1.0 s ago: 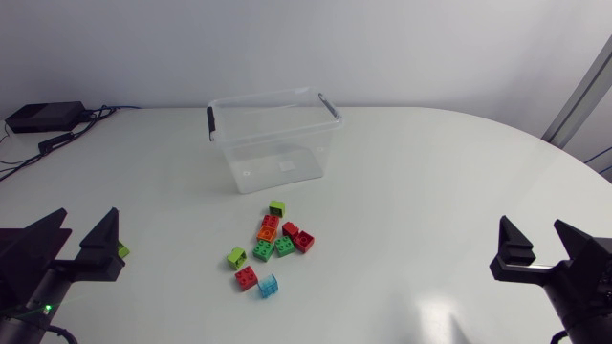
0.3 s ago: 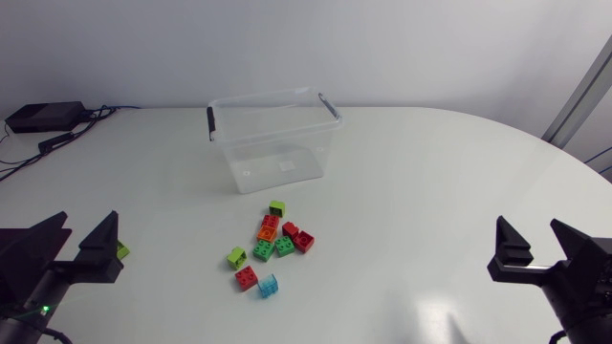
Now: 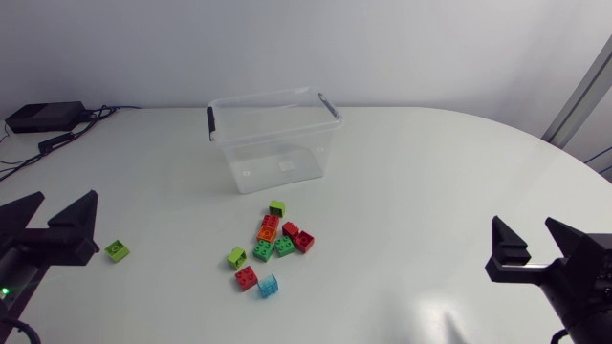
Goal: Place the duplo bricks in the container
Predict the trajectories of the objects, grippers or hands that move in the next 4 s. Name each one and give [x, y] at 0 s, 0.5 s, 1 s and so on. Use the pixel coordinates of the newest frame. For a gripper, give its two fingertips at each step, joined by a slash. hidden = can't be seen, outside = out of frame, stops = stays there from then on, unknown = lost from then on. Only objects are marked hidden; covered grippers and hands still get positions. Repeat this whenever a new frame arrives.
lime green duplo brick: [117, 250] [117, 250] [117, 250] [117, 251] [118, 252] [125, 245] [141, 197] [170, 162] [202, 131]
robot's left gripper: [50, 200]/[107, 200] [77, 202]/[124, 208] [86, 213]/[122, 227] [101, 238]/[126, 255] [112, 253]/[129, 268] [125, 254]/[130, 259] [138, 202]/[144, 208] [178, 145]/[185, 149] [208, 130]/[216, 133]
robot's right gripper: [490, 220]/[547, 222] [478, 207]/[533, 206] [457, 209]/[507, 200] [419, 228]/[456, 203] [391, 237]/[422, 207] [359, 251]/[385, 219] [322, 255]/[344, 226] [306, 257]/[328, 231] [300, 253]/[320, 229]

